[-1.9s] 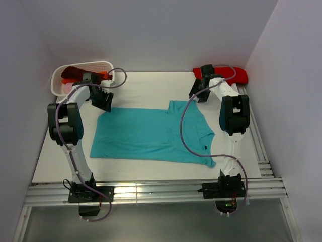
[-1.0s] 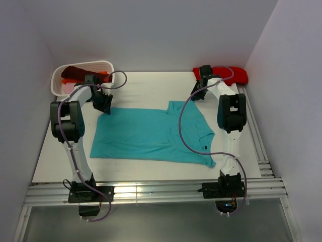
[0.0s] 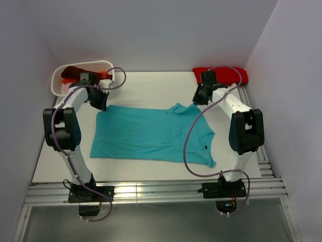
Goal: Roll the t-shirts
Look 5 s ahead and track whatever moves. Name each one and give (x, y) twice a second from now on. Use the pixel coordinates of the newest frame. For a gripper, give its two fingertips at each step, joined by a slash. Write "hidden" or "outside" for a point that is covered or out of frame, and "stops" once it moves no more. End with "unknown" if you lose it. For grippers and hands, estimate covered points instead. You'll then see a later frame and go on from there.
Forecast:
teal t-shirt: (153, 135) (153, 138) (153, 142) stops
robot's left gripper: (106, 110)/(106, 110) (102, 117)/(102, 117) (105, 122)/(105, 122) (104, 123)/(104, 123) (101, 125)/(104, 127) (103, 114)/(108, 118) (112, 120)/(115, 122) (107, 124)/(110, 126) (105, 133)/(107, 134) (102, 121)/(107, 123) (104, 124)/(109, 126)
robot's right gripper: (195, 103)/(195, 103) (200, 111)/(200, 111) (208, 124)/(208, 124) (208, 133)/(208, 133) (206, 138)/(207, 139) (205, 134)/(210, 137) stops

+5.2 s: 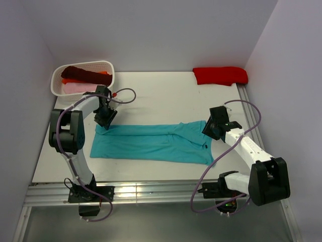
robot's left gripper: (104, 127)/(108, 129) (104, 127)/(105, 127) (102, 132)/(102, 132) (98, 137)/(98, 137) (95, 142)/(95, 142) (95, 142)/(95, 142) (95, 142)/(95, 142) (95, 142)/(95, 142) (95, 142)/(95, 142) (94, 142)/(94, 142) (92, 139)/(92, 139)
robot's right gripper: (205, 132)/(210, 135) (205, 132)/(210, 135) (205, 132)/(210, 135) (205, 132)/(210, 134) (205, 132)/(210, 135) (198, 125)/(204, 127) (181, 121)/(188, 123) (179, 123)/(182, 123) (182, 125)/(182, 125) (184, 136)/(184, 136) (179, 141)/(179, 141)

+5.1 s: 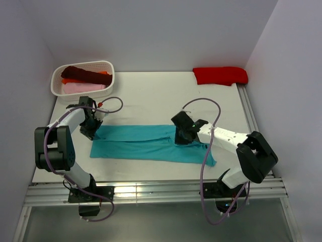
teal t-shirt: (153, 143) (153, 143) (153, 143) (153, 143) (153, 143) (153, 143) (153, 143) (153, 143) (154, 142) (162, 139) (172, 135)
robot's left gripper: (92, 139)/(92, 139) (92, 139)/(92, 139) (92, 139)/(92, 139) (92, 139)/(92, 139) (92, 139)/(92, 139) (92, 139)/(92, 139) (92, 139)/(92, 139) (92, 139)/(92, 139) (92, 140)/(93, 140) (90, 130)/(97, 133) (97, 122)/(104, 125)
robot's right gripper: (178, 143)/(178, 143) (175, 146)/(175, 146) (171, 149)/(175, 149) (186, 132)/(191, 134) (194, 137)/(197, 138) (196, 140)/(198, 141) (194, 141)/(200, 143) (203, 132)/(213, 137) (204, 134)/(207, 135) (210, 128)/(210, 128) (220, 121)/(225, 123)

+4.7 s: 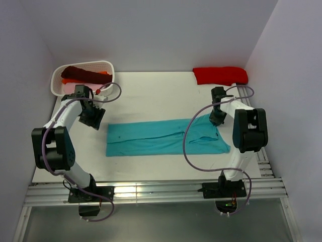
teal t-shirt: (169, 137) (176, 134) (176, 134) (176, 134) (176, 134) (176, 134) (176, 134) (174, 134) (175, 134) (177, 134) (178, 134)
robot's left gripper: (91, 126)/(99, 129) (102, 120)/(109, 122) (110, 123)/(116, 124) (114, 126)/(119, 126) (116, 127)/(120, 127) (118, 128)/(120, 128) (118, 128)/(118, 128) (115, 125)/(115, 125) (121, 121)/(121, 121) (129, 121)/(129, 121) (130, 120)/(135, 121)
robot's right gripper: (216, 125)/(216, 126) (222, 120)/(230, 123) (179, 122)/(187, 124) (120, 139)/(126, 139) (113, 150)/(119, 150) (116, 154)/(121, 154) (116, 154)/(116, 154) (114, 153)/(114, 153) (117, 148)/(117, 148) (126, 149)/(126, 149) (130, 151)/(130, 151)

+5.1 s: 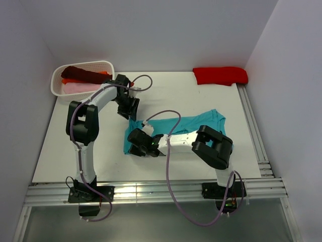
robot's left gripper: (130, 119)/(136, 120) (122, 116)/(128, 117) (124, 124)/(130, 124) (126, 125)/(131, 125) (114, 116)/(120, 115) (113, 114)/(119, 114) (113, 114)/(118, 113) (114, 114)/(119, 113) (119, 117)/(125, 117) (127, 118)/(133, 118) (128, 113)/(133, 114)
robot's right gripper: (130, 151)/(130, 151) (134, 150)/(134, 150) (135, 150)/(138, 152) (134, 126)/(142, 128) (135, 117)/(145, 118) (131, 123)/(140, 124) (130, 124)/(131, 124) (130, 126)/(130, 126) (134, 130)/(134, 130) (134, 130)/(134, 130) (124, 121)/(124, 121)

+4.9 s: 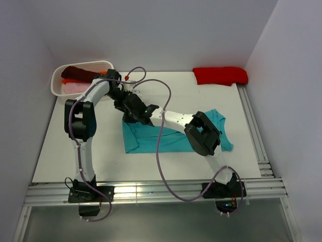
robot's left gripper: (129, 113)/(134, 114) (127, 114)/(132, 115) (126, 120)/(130, 121) (125, 118)/(130, 118) (122, 120)/(127, 120) (123, 118)/(127, 119) (124, 118)/(128, 118) (124, 118)/(128, 118) (127, 117)/(130, 118) (125, 120)/(130, 121) (119, 120)/(123, 120)
robot's right gripper: (124, 120)/(124, 120) (128, 124)/(128, 124) (134, 126)/(134, 126) (128, 123)/(131, 124) (128, 127)/(136, 127) (127, 141)/(136, 141) (131, 145)/(139, 146) (134, 146)/(134, 146) (133, 152)/(133, 152) (134, 153)/(139, 153) (134, 131)/(143, 133)

